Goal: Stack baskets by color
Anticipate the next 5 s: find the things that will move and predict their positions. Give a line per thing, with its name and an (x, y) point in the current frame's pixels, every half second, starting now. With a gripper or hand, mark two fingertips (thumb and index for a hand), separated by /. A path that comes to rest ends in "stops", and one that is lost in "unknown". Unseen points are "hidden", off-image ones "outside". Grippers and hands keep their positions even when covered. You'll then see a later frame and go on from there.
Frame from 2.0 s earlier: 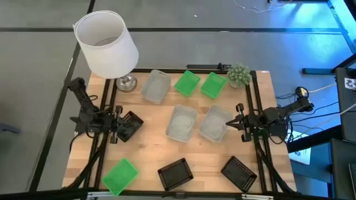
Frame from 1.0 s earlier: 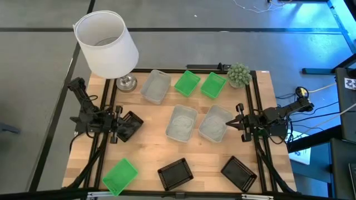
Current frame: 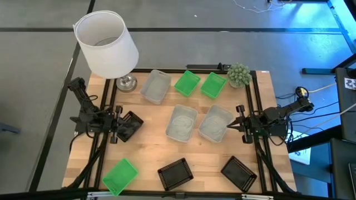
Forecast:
gray plastic basket: (216, 123) (216, 123) (216, 123) (216, 123) (216, 123) (216, 123) (216, 123) (216, 123) (216, 123) (215, 123) (209, 119)
gray plastic basket: (181, 123) (181, 123) (181, 123) (181, 123) (181, 123) (181, 123) (181, 123) (181, 123) (181, 123) (181, 123) (172, 122)
robot's right gripper: (227, 127)/(227, 127) (228, 129)/(228, 129) (233, 126)/(233, 126) (245, 120)/(245, 120) (235, 121)/(235, 121) (237, 123)/(236, 121) (231, 132)/(228, 124) (225, 141)/(222, 133) (213, 144)/(213, 136) (207, 141)/(208, 134) (204, 135)/(204, 134)

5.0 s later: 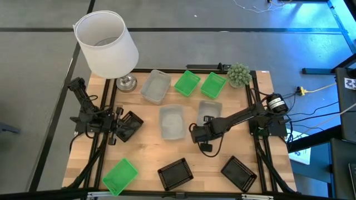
gray plastic basket: (209, 119) (205, 118) (198, 116) (184, 111) (169, 115) (166, 116) (167, 116) (173, 116) (178, 116) stops
gray plastic basket: (172, 122) (167, 120) (165, 119) (165, 119) (163, 123) (164, 122) (166, 119) (172, 118) (178, 118) stops
robot's left gripper: (133, 128)/(133, 128) (133, 127)/(133, 127) (133, 127)/(133, 127) (133, 127)/(133, 127) (133, 128)/(133, 128) (132, 126)/(132, 126) (132, 126)/(132, 127) (132, 126)/(132, 126) (132, 126)/(132, 126) (132, 126)/(132, 126) (127, 115)/(127, 115)
robot's right gripper: (204, 135)/(204, 134) (199, 135)/(200, 135) (194, 134)/(194, 134) (184, 131)/(184, 131) (173, 140)/(173, 140) (168, 134)/(168, 134) (175, 134)/(175, 134) (185, 134)/(184, 134) (184, 136)/(182, 133) (177, 133)/(175, 128) (163, 126)/(162, 121)

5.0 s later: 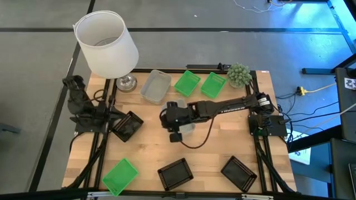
robot's left gripper: (127, 115)/(127, 115) (124, 108)/(124, 108) (123, 110)/(123, 110) (124, 107)/(123, 111) (120, 93)/(121, 98) (125, 93)/(126, 98) (135, 98)/(135, 103) (146, 99)/(146, 103) (149, 93)/(149, 97) (153, 95)/(152, 98) (153, 95)/(152, 98)
robot's right gripper: (163, 126)/(162, 121) (161, 105)/(161, 100) (160, 116)/(160, 111) (158, 122)/(158, 116) (161, 124)/(161, 117) (166, 116)/(168, 109) (173, 117)/(175, 110) (173, 114)/(175, 107) stops

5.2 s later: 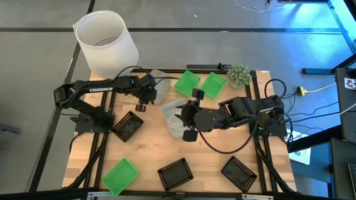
gray plastic basket: (179, 118) (179, 118) (178, 118) (178, 118) (179, 118) (179, 118) (176, 116) (167, 111) (164, 109) stops
gray plastic basket: (179, 119) (179, 119) (178, 119) (178, 119) (179, 119) (179, 119) (176, 118) (167, 113) (164, 111) stops
gray plastic basket: (156, 87) (156, 87) (152, 85) (149, 82) (154, 81) (169, 100) (174, 110) (165, 103) (159, 100) (160, 106) (160, 107)
robot's left gripper: (151, 97)/(150, 100) (152, 96)/(151, 100) (152, 100)/(151, 101) (152, 95)/(152, 95) (155, 96)/(155, 96) (169, 122)/(169, 122) (174, 128)/(174, 128) (171, 118)/(171, 118) (172, 113)/(172, 113) (174, 119)/(174, 119) (171, 119)/(173, 120)
robot's right gripper: (175, 115)/(176, 108) (175, 115)/(176, 108) (175, 115)/(176, 108) (181, 120)/(181, 113) (191, 114)/(193, 108) (197, 108)/(199, 103) (197, 111)/(200, 105) (198, 112)/(200, 106) (198, 112)/(200, 106) (198, 116)/(199, 110) (198, 116)/(199, 110)

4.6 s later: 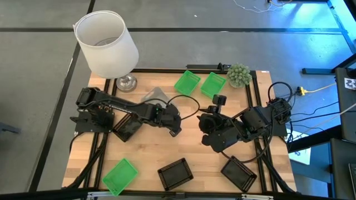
green plastic basket: (120, 177) (120, 177) (120, 177) (120, 177) (120, 177) (120, 177) (120, 177) (120, 177) (121, 178) (127, 178) (137, 172)
robot's left gripper: (174, 119)/(174, 119) (171, 118)/(173, 120) (175, 120)/(176, 122) (164, 121)/(165, 124) (136, 148)/(137, 151) (124, 160)/(123, 163) (124, 160)/(123, 162) (129, 162)/(128, 165) (129, 162)/(128, 165) (133, 160)/(133, 161) (137, 160)/(137, 160)
robot's right gripper: (198, 116)/(199, 110) (198, 116)/(199, 110) (198, 116)/(199, 110) (202, 116)/(204, 110) (201, 130)/(202, 124) (200, 152)/(200, 146) (200, 162)/(199, 155) stops

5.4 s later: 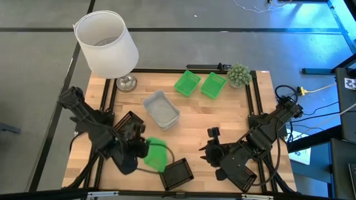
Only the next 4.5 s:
green plastic basket: (155, 154) (169, 117) (185, 88) (188, 81) (186, 79) (185, 82) (184, 85) (184, 88) (185, 97) (190, 107)
green plastic basket: (187, 83) (187, 83) (187, 83) (187, 83) (187, 83) (187, 83) (186, 86) (185, 89) (185, 99) (190, 108)
human hand: outside outside outside (154, 199)/(150, 197) (166, 194)/(154, 193) (165, 194)/(161, 192) (166, 194)/(160, 192) (167, 195)/(158, 193) outside outside
robot's left gripper: (151, 143)/(151, 143) (167, 107)/(167, 107) (181, 77)/(181, 77) (187, 69)/(187, 69) (186, 68)/(186, 68) (183, 70)/(183, 70) (183, 70)/(183, 70) (183, 76)/(183, 76) (185, 85)/(185, 85) (187, 99)/(187, 99)
robot's right gripper: (201, 157)/(200, 150) (204, 142)/(204, 136) (208, 128)/(210, 122) (208, 128)/(210, 122) (206, 130)/(209, 124) stops

